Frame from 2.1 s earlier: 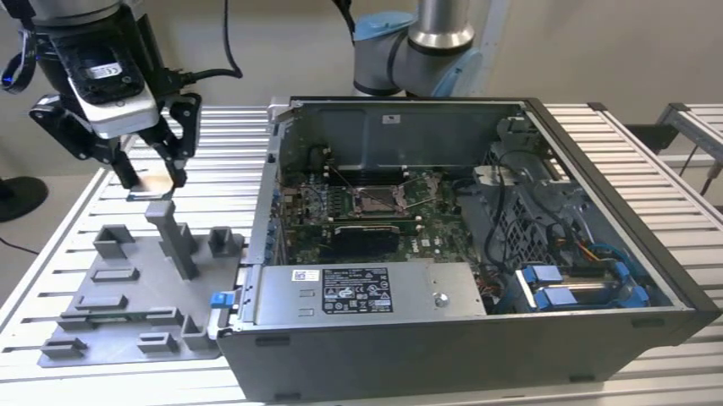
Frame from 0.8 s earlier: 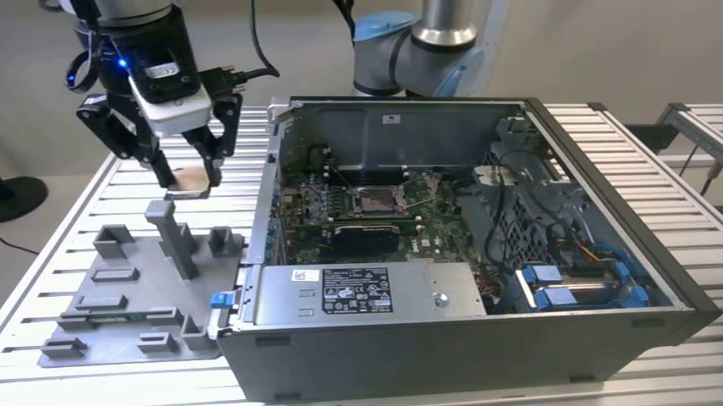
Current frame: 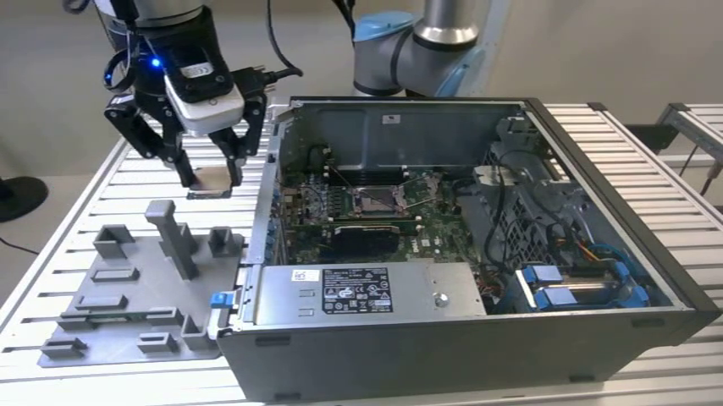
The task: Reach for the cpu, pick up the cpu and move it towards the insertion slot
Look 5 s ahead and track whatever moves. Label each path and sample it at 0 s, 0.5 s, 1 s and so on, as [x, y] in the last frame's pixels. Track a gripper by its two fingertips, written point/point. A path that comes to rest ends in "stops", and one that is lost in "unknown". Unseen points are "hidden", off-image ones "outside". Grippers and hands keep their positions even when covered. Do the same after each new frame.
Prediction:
square CPU chip: [211, 182] [223, 182] [235, 182] [249, 180] [257, 180] [271, 180] [287, 179] [302, 179] [317, 179] [332, 178] [347, 177]
gripper: [214, 183]/[214, 183] [227, 183]/[227, 183] [238, 183]/[238, 183] [249, 183]/[249, 183] [260, 183]/[260, 183] [272, 182]/[272, 182] [287, 182]/[287, 182] [302, 182]/[302, 182] [316, 181]/[316, 181] [330, 181]/[330, 181] [344, 181]/[344, 181]

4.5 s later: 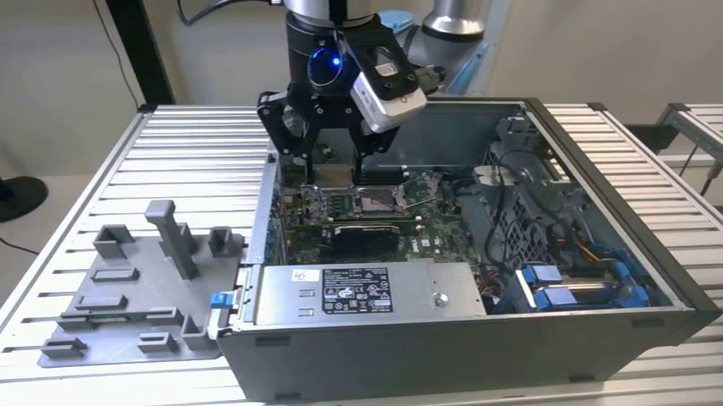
square CPU chip: [332, 178] [347, 177] [358, 177] [371, 177] [382, 176] [396, 176] [407, 176] [414, 176] stops
gripper: [330, 181]/[330, 181] [344, 181]/[344, 181] [358, 181]/[358, 181] [370, 180]/[370, 180] [382, 180]/[382, 180] [393, 180]/[393, 180] [404, 179]/[404, 179] [412, 179]/[412, 179] stops

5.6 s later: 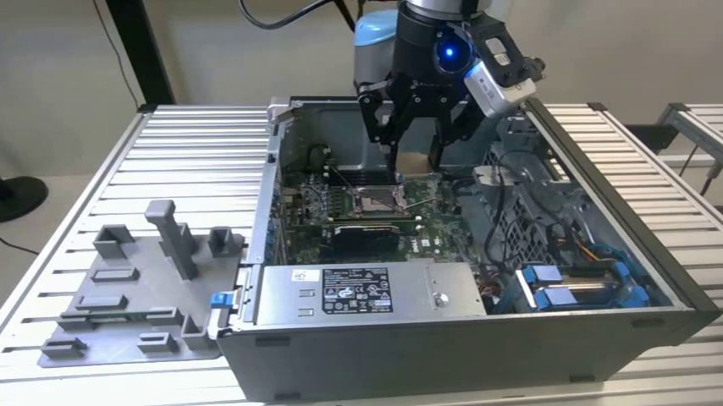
square CPU chip: [413, 166] [411, 158] [408, 151] [404, 143] [400, 135] [398, 129] [395, 124] [393, 120] [391, 115] stops
gripper: [411, 169]/[411, 169] [409, 161]/[409, 161] [406, 154]/[406, 154] [403, 146]/[403, 146] [400, 138]/[400, 138] [396, 131]/[396, 131] [393, 126]/[393, 126] [391, 122]/[391, 122] [390, 117]/[390, 117] [389, 113]/[389, 113] [388, 110]/[388, 110]

